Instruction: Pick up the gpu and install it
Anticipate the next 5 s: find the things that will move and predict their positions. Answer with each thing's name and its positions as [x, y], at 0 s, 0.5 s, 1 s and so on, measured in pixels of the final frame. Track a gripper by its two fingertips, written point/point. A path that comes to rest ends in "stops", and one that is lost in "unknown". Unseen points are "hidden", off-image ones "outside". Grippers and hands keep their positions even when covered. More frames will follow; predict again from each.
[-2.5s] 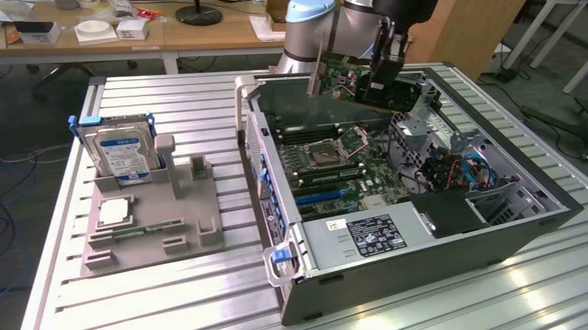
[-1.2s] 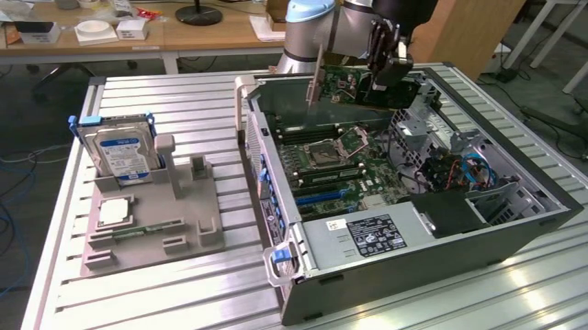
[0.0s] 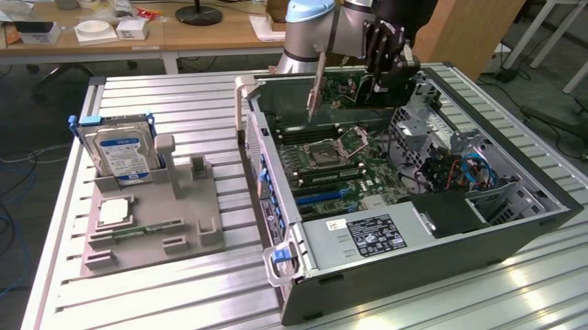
green graphics card: [362, 90] [362, 91] [361, 96] [358, 101] [357, 105] [356, 109] [355, 112] [353, 114] [351, 117] [348, 122] [346, 127]
gripper: [367, 96]/[371, 103] [368, 97]/[372, 104] [365, 102]/[370, 109] [363, 106]/[367, 113] [362, 111]/[366, 119] [361, 115]/[365, 122] [361, 115]/[365, 122] [360, 116]/[364, 124] [355, 121]/[359, 128] [353, 125]/[357, 132] [351, 129]/[355, 136]

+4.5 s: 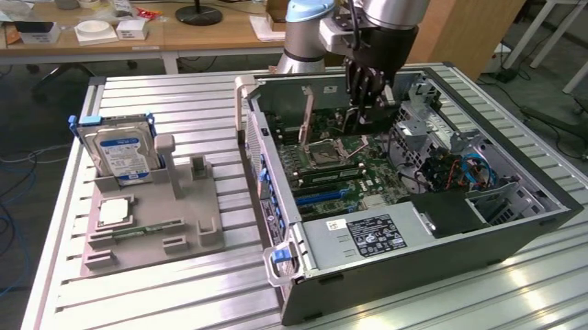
green graphics card: [348, 122] [346, 127] [344, 132] [345, 135] [345, 137] [345, 140] [344, 142] [341, 145] stops
gripper: [353, 125]/[357, 132] [351, 129]/[355, 136] [349, 133]/[353, 140] [350, 137]/[354, 145] [350, 139]/[354, 146] [349, 140]/[353, 147] [349, 142]/[353, 149] [345, 144]/[349, 151] stops

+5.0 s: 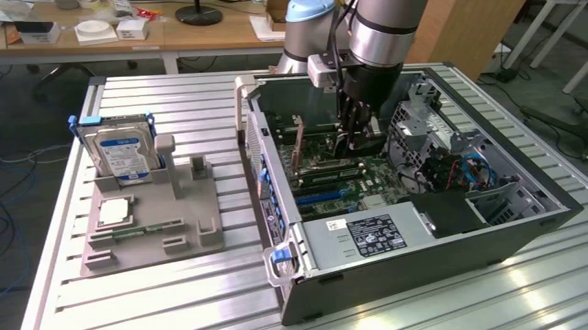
green graphics card: [339, 148] [339, 149] [339, 150] [338, 155] [337, 158] [336, 159] stops
gripper: [344, 148]/[348, 155] [344, 148]/[348, 155] [344, 150]/[347, 157] [343, 153]/[346, 161] [342, 157]/[345, 164] [341, 157]/[345, 165] [341, 157]/[345, 165] [341, 157]/[344, 165] [339, 158]/[342, 166] stops

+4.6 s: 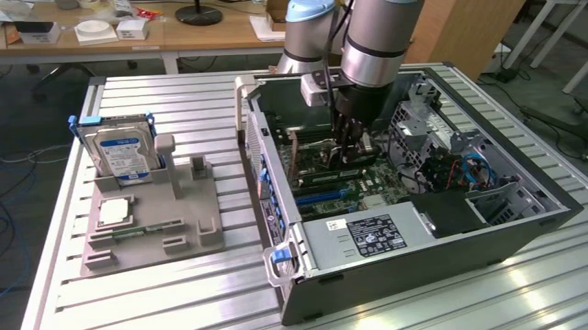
green graphics card: [334, 161] [334, 162] [334, 164] [333, 165] [332, 167] [332, 169] [330, 170] [329, 171] stops
gripper: [339, 161]/[342, 168] [339, 162]/[342, 169] [338, 163]/[342, 170] [337, 163]/[341, 171] [336, 165]/[340, 173] [337, 168]/[340, 175] [334, 168]/[337, 176] [334, 170]/[337, 178] stops

